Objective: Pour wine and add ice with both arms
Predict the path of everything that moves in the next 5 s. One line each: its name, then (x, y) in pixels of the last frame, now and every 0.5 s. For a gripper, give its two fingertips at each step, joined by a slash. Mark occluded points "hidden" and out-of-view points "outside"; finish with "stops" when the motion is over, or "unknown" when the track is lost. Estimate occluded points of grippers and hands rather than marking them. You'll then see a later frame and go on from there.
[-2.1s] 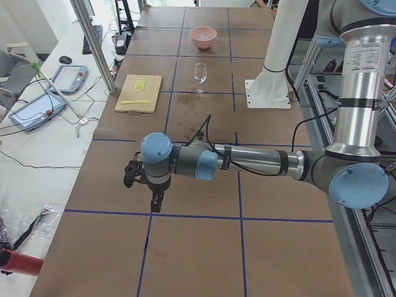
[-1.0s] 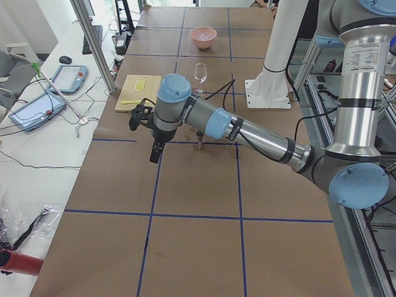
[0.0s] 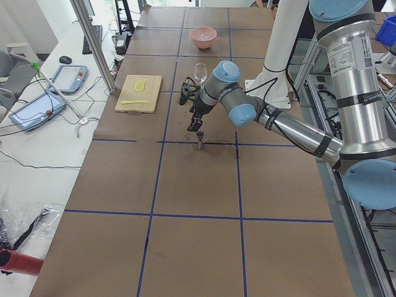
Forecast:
robot's left gripper: (189, 130)/(191, 113) (202, 129)/(202, 114) (210, 129)/(208, 114) (215, 131)/(212, 117) (216, 134)/(213, 119) (212, 143)/(211, 129) (210, 144)/(208, 131) (208, 145)/(207, 133) (204, 146)/(203, 134) (201, 144)/(199, 133) (199, 145)/(197, 134)

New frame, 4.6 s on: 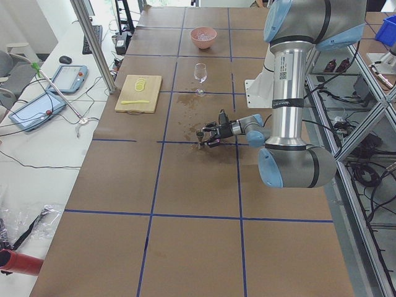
steel jigger: (200, 139) (200, 139) (199, 139) (199, 139) (197, 134) (194, 129) (192, 123) (189, 114) (188, 107) (186, 100) (185, 92)
robot's left gripper: (200, 144)/(199, 133) (198, 145)/(197, 134) (197, 145)/(196, 136) (196, 143)/(195, 139) (195, 140)/(195, 137) (191, 136)/(191, 133) (187, 126)/(186, 123) (185, 118)/(185, 116) (182, 110)/(183, 107) (180, 104)/(181, 101) (181, 94)/(181, 91)
robot's right gripper: (193, 6)/(195, 3) (193, 6)/(195, 3) (193, 7)/(195, 3) (193, 7)/(195, 4) (193, 7)/(195, 4) (193, 7)/(195, 4) (193, 7)/(195, 4) (193, 9)/(195, 5) (194, 12)/(195, 8) (195, 18)/(195, 13) (196, 21)/(196, 16)

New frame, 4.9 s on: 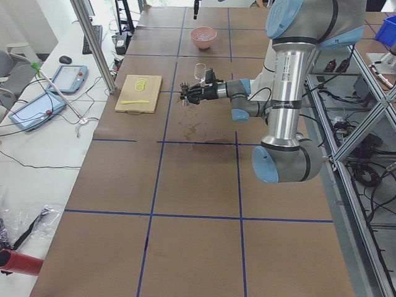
steel jigger: (184, 94) (187, 85) (189, 76) (192, 69) (198, 69) (202, 69) (201, 68) (200, 68) stops
robot's left gripper: (180, 96)/(181, 94) (181, 85)/(182, 83) (184, 78)/(185, 76) (188, 71)/(189, 69) (194, 69)/(196, 67) (197, 71)/(199, 71) (198, 71)/(199, 70) (197, 70)/(198, 71) (194, 70)/(196, 70) stops

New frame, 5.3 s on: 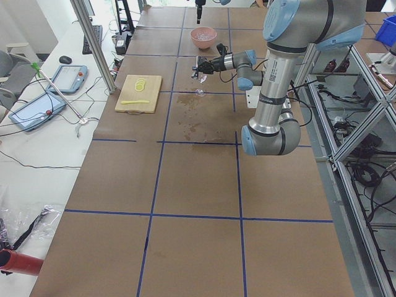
steel jigger: (197, 67) (197, 66) (196, 65) (196, 64) (197, 62) (197, 61) (196, 62) (194, 63) (193, 64) (188, 75) (185, 80)
robot's left gripper: (193, 69)/(194, 71) (192, 68)/(193, 70) (192, 66)/(193, 69) (191, 65)/(192, 68) (190, 64)/(191, 67) (191, 63)/(191, 66) (190, 59)/(191, 62) (189, 59)/(190, 61) (188, 66)/(189, 66) (184, 77)/(185, 76) (178, 86)/(179, 84)

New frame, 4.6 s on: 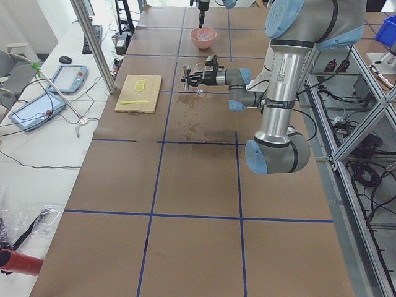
steel jigger: (186, 77) (184, 81) (182, 84) (182, 90) (183, 95) (183, 97) (184, 99) (184, 100) stops
robot's left gripper: (182, 79)/(183, 78) (177, 88)/(179, 86) (176, 89)/(178, 87) (177, 92)/(179, 90) (179, 99)/(181, 97) (180, 103)/(181, 100) (180, 103)/(181, 100) (180, 103)/(181, 100) (180, 104)/(181, 101) (180, 106)/(181, 104) (179, 107)/(181, 105)
robot's right gripper: (201, 29)/(200, 23) (202, 31)/(201, 25) (203, 32)/(202, 26) (204, 35)/(204, 29) (205, 37)/(204, 31) (203, 38)/(203, 32) (204, 39)/(204, 33) (205, 40)/(205, 35) stops

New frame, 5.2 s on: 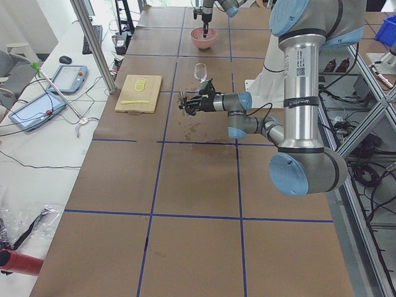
steel jigger: (183, 103) (183, 110) (183, 117) (184, 124) (190, 130) (194, 133) (199, 136) (200, 138) stops
robot's left gripper: (180, 107)/(181, 105) (179, 109)/(181, 106) (179, 119)/(180, 116) (181, 129)/(182, 126) (188, 135)/(188, 132) (193, 137)/(193, 134) (195, 140)/(196, 137) (196, 141)/(196, 137) (196, 142)/(197, 137) (197, 143)/(198, 135) (199, 146)/(202, 134)
robot's right gripper: (205, 38)/(205, 37) (206, 36)/(206, 35) (206, 32)/(205, 31) (204, 28)/(204, 27) (203, 25)/(203, 24) (203, 23)/(202, 22) (202, 22)/(202, 21) stops

